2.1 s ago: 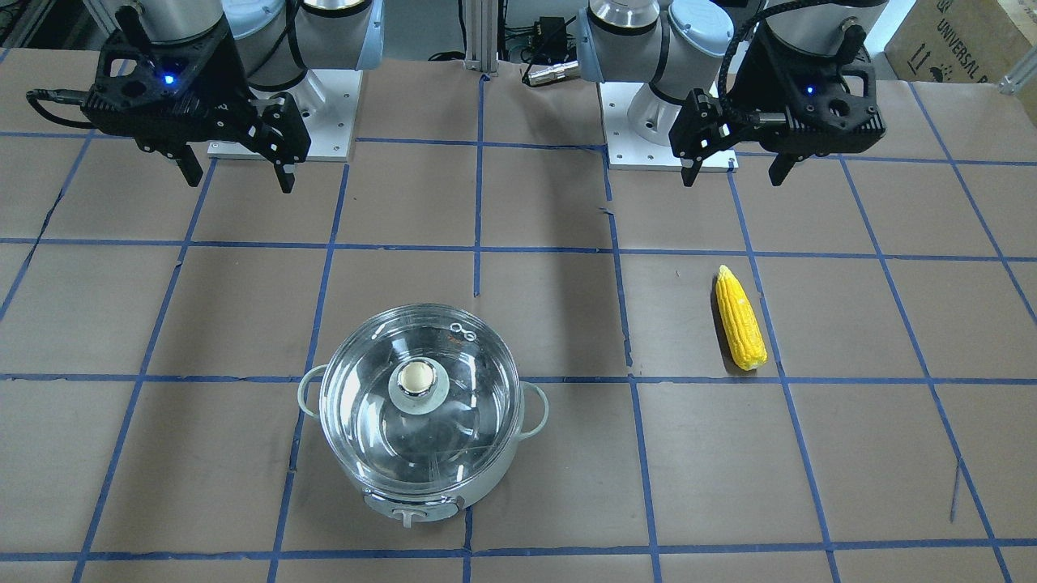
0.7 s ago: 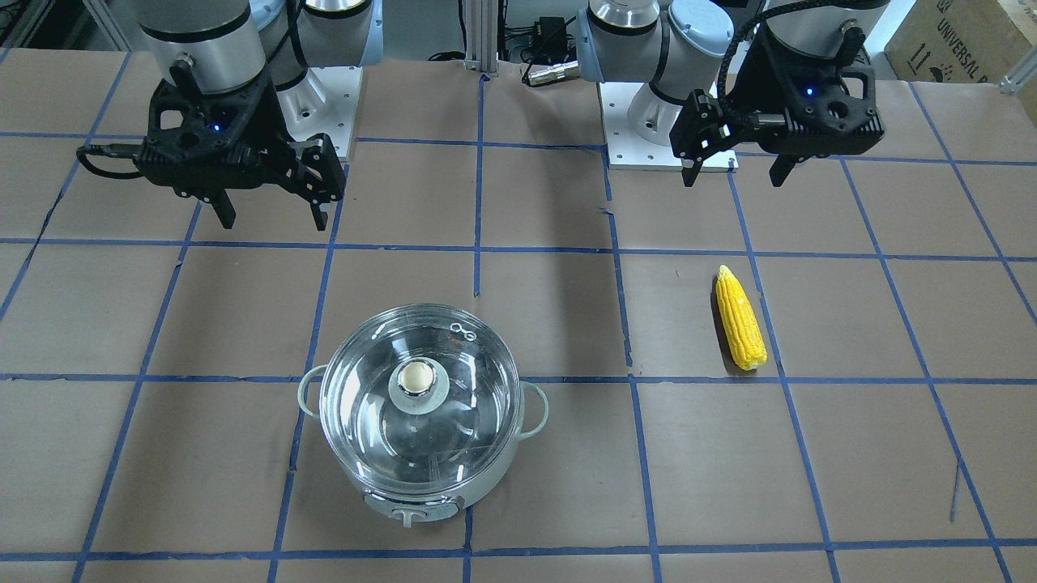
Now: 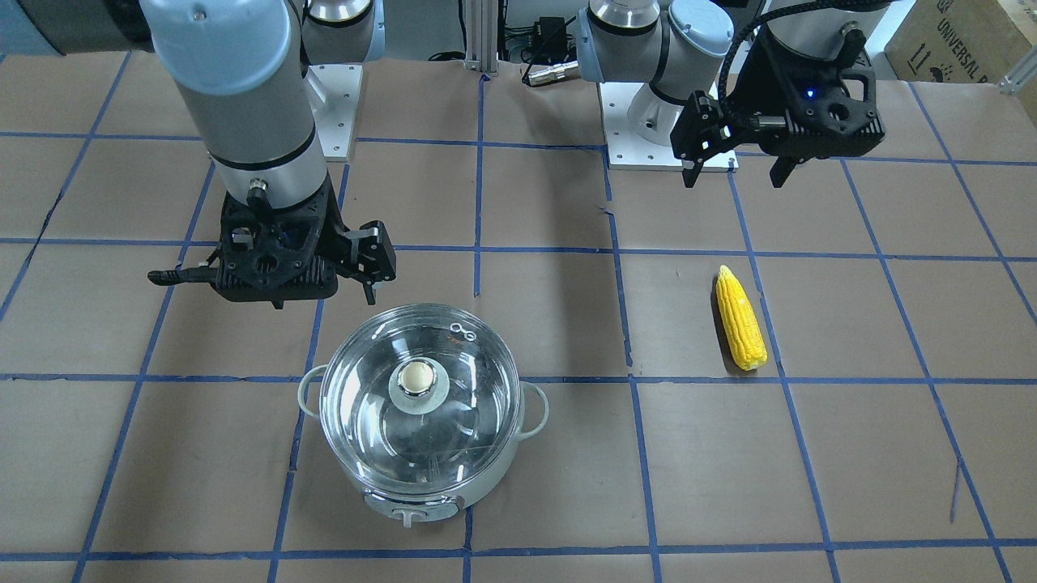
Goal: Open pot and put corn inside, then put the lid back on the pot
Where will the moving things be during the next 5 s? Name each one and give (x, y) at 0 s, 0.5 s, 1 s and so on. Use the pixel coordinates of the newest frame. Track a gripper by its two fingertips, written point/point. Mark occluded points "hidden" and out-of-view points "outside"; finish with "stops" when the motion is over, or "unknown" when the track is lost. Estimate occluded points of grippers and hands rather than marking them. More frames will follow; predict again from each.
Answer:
glass pot lid: (418, 398) (418, 398) (418, 398) (418, 398) (418, 398) (417, 399) (416, 400) (406, 399) (345, 384) (289, 361) (256, 291)
robot's left gripper: (769, 183)/(690, 183) (769, 184)/(690, 184) (770, 184)/(690, 184) (770, 183)/(690, 183) (770, 183)/(690, 183) (770, 183)/(691, 183) (770, 183)/(691, 183) (770, 183)/(690, 183) (770, 183)/(690, 183) (764, 213)/(689, 211) (795, 294)/(733, 287)
robot's right gripper: (366, 303)/(282, 304) (393, 331)/(315, 335) (421, 365)/(344, 370) (433, 387)/(358, 393) (449, 386)/(377, 392) (442, 380)/(377, 385) (433, 383)/(380, 387) (426, 386)/(386, 389) (405, 375)/(359, 378) (296, 337)/(241, 341) (208, 247)/(147, 251)

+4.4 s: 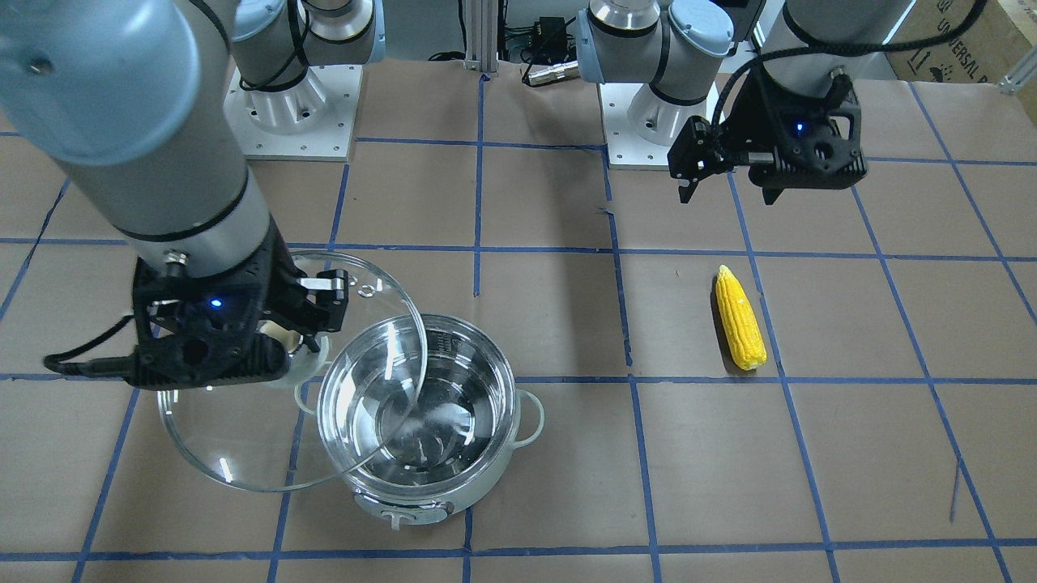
glass pot lid: (293, 371) (261, 301) (228, 231) (213, 194) (221, 203) (225, 215) (227, 228) (229, 244) (232, 254) (227, 246) (222, 238)
yellow corn cob: (741, 319) (741, 319) (741, 319) (739, 319) (728, 322) (695, 334) (608, 351) (500, 377) (440, 402) (430, 411) (420, 419)
robot's left gripper: (764, 202)/(688, 200) (794, 286)/(731, 279) (782, 332)/(727, 323) (765, 337)/(715, 329) (750, 340)/(727, 336) (727, 354)/(710, 352) (617, 365)/(600, 364) (503, 399)/(484, 397) (447, 418)/(428, 416) (437, 436)/(414, 433) (465, 440)/(396, 431)
robot's right gripper: (312, 346)/(258, 350) (214, 266)/(154, 270) (207, 150)/(148, 152) (237, 166)/(185, 168) (237, 171)/(187, 172) (241, 186)/(192, 187) (243, 204)/(195, 205) (246, 216)/(197, 218) (246, 229)/(196, 231) (244, 225)/(193, 226) (239, 211)/(190, 212)

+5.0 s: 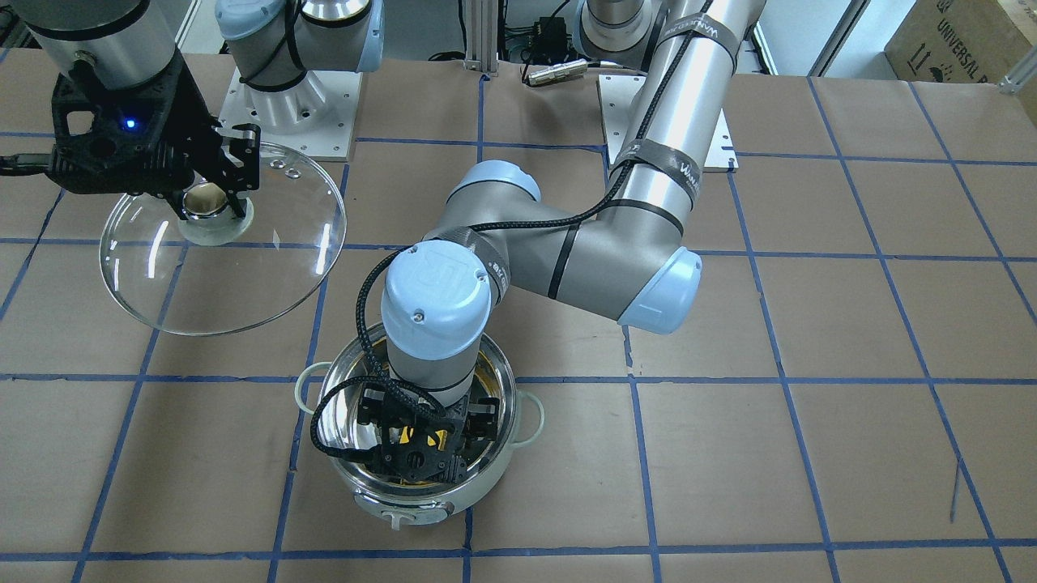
glass pot lid: (222, 238) (220, 239) (224, 243) (243, 255) (262, 267) (342, 330) (372, 360) (392, 386) (400, 411) (407, 409) (413, 408)
robot's left gripper: (465, 440)/(396, 431) (542, 411)/(464, 404) (696, 318)/(620, 316) (762, 211)/(683, 213) (763, 205)/(681, 202) (768, 205)/(686, 202) (773, 211)/(689, 205) stops
robot's right gripper: (239, 211)/(190, 212) (238, 214)/(188, 215) (237, 207)/(188, 208) (246, 212)/(197, 211) (286, 242)/(237, 242) (362, 302)/(314, 304) (401, 348)/(357, 351) (406, 367)/(364, 371) (414, 394)/(373, 398) stops

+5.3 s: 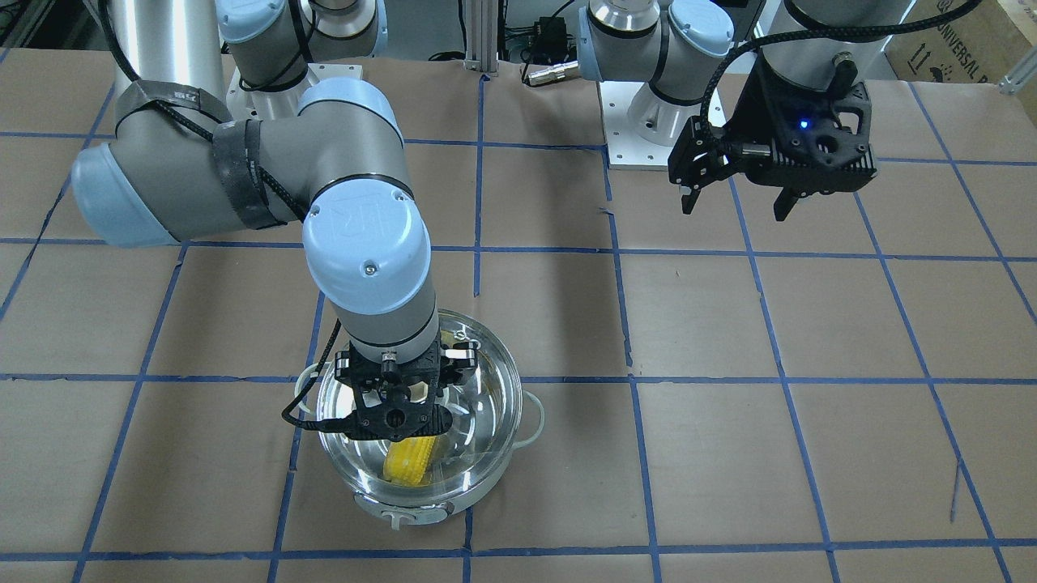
robot's right gripper: (430, 393)/(389, 395) (434, 394)/(394, 396) (429, 395)/(388, 397) (425, 396)/(385, 398) (429, 392)/(388, 394) (429, 389)/(389, 391) (428, 386)/(388, 388) (432, 384)/(389, 386) (440, 385)/(364, 388) (402, 392)/(321, 391) (322, 330)/(232, 329)

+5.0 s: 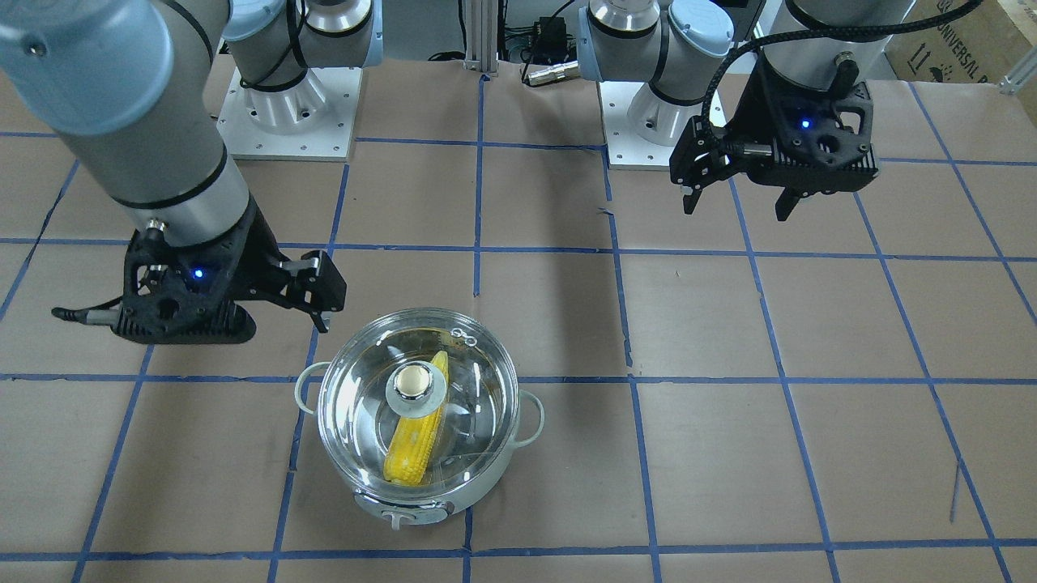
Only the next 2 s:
robot's right gripper: (322, 330)/(232, 329) (301, 263)/(211, 262) (262, 251)/(169, 246) (250, 252)/(157, 245) (250, 250)/(156, 242)

